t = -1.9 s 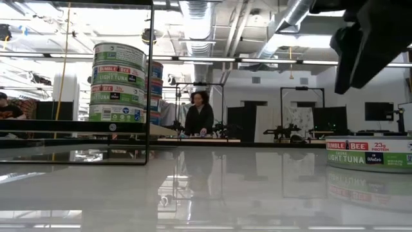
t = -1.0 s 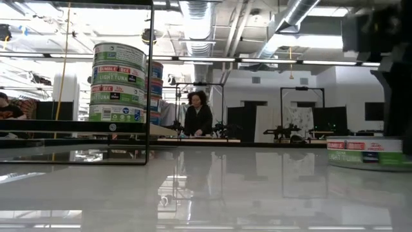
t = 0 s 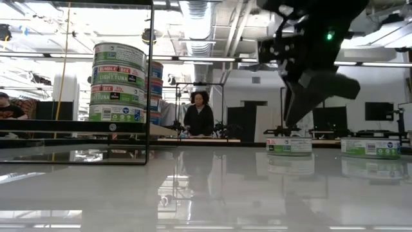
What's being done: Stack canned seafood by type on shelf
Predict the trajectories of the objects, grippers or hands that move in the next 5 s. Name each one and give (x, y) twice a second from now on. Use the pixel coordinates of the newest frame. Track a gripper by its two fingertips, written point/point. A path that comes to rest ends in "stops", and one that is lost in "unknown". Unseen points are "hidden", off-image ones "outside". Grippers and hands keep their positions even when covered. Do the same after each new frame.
green tuna can: (289, 146) (289, 146) (288, 146) (288, 146) (288, 143) (284, 131) (268, 131) (268, 131) (268, 131) (261, 130) (226, 27)
robot's right gripper: (288, 123)/(285, 117) (296, 136)/(294, 132) (301, 149)/(298, 145) (291, 137)/(290, 133) (290, 144)/(290, 142) (297, 151)/(296, 150) (314, 131)/(313, 130) (305, 120)/(306, 120) (270, 127)/(282, 122) (266, 126)/(270, 120) (237, 29)/(240, 24)

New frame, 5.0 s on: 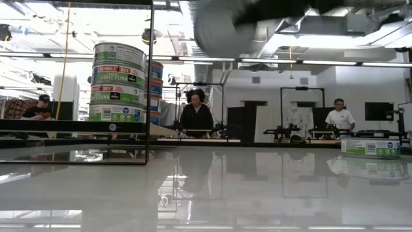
green tuna can: (226, 27) (202, 17) (199, 4) (189, 12) (146, 14) (126, 26) (123, 31) (122, 31) (120, 33) (120, 36) (121, 38)
robot's left gripper: outside outside outside/(183, 5) outside/(172, 2) outside (121, 22)/(115, 29) (119, 29)/(107, 38) (117, 25)/(100, 35) (121, 4)/(104, 7) (133, 15)/(122, 25) outside
robot's right gripper: (237, 29)/(240, 24) (213, 13)/(218, 8) outside outside outside (208, 3)/(217, 0) (208, 4)/(217, 0) (208, 4)/(218, 1) (208, 5)/(218, 2) (208, 6)/(218, 3) (221, 2)/outside

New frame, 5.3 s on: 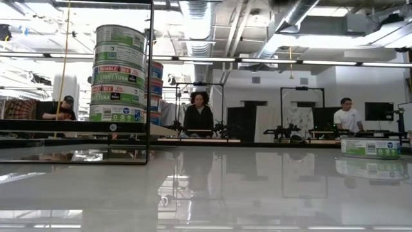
blue and red seafood can: hidden hidden hidden hidden hidden (411, 147) (379, 147) (338, 146) (304, 144) (303, 140) (303, 137)
robot's right gripper: outside/(266, 5) (341, 115)/(343, 111) outside (398, 130)/(396, 128) (407, 113)/(403, 111) outside (368, 141)/(366, 139) (286, 133)/(287, 132) (304, 131)/(305, 130) (316, 139)/(318, 139) (320, 141)/(322, 141)

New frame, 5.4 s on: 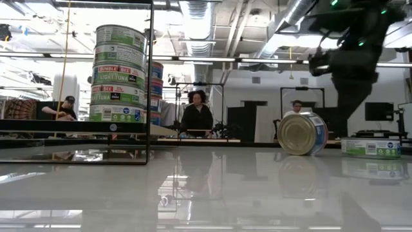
blue and red seafood can: (303, 133) (309, 133) (315, 133) (318, 133) (318, 134) (314, 134) (310, 133) (300, 133) (274, 108) (225, 21) (222, 23)
robot's left gripper: outside outside outside outside outside outside outside outside outside outside/(173, 3) outside/(201, 3)
robot's right gripper: (338, 121)/(339, 122) (364, 122)/(364, 127) (322, 107)/(332, 111) (312, 102)/(325, 98) (312, 117)/(325, 107) (315, 108)/(330, 98) (317, 132)/(329, 125) (303, 133)/(307, 123) (282, 109)/(286, 102) (231, 27)/(236, 23) (229, 26)/(233, 23)

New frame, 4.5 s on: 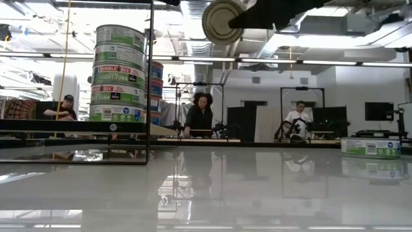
blue and red seafood can: (225, 21) (222, 23) (213, 18) (204, 13) (171, 20) (147, 41) (146, 49) (144, 50) (142, 51) (141, 52) (139, 50)
robot's left gripper: outside/(173, 3) outside/(201, 3) (211, 9)/(209, 17) (210, 9)/(207, 15) (158, 7)/(157, 12) (147, 40)/(144, 49) (148, 45)/(144, 53) (147, 45)/(139, 57) (143, 43)/(133, 57) stops
robot's right gripper: (231, 27)/(236, 23) (229, 26)/(233, 23) (230, 20)/(234, 15) (227, 12)/(234, 11) (229, 10)/(238, 6) (227, 11)/(238, 10) (227, 12)/(238, 12) (226, 14)/(237, 13) (226, 19)/(237, 18) stops

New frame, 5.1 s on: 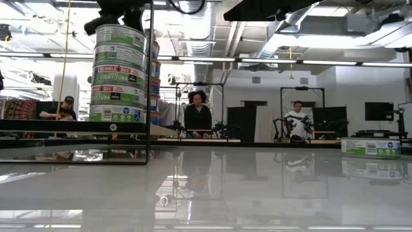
green tuna can: (371, 148) (371, 148) (371, 148) (371, 148) (371, 148) (371, 148) (371, 148) (371, 148) (371, 148) (370, 144) (366, 131)
robot's left gripper: (142, 43)/(132, 54) (144, 46)/(135, 55) (163, 15)/(159, 15) outside outside outside (180, 10)/(180, 1) (174, 4)/outside (170, 6)/outside (168, 11)/outside (167, 14)/(155, 3)
robot's right gripper: (226, 19)/(237, 19) (226, 18)/(237, 19) (231, 17)/(242, 21) (245, 9)/(253, 18) (246, 15)/(256, 25) (238, 38)/(246, 47) (253, 46)/(258, 58) (401, 83)/(394, 87) (401, 132)/(393, 120) (378, 147)/(373, 141) (382, 149)/(381, 149)

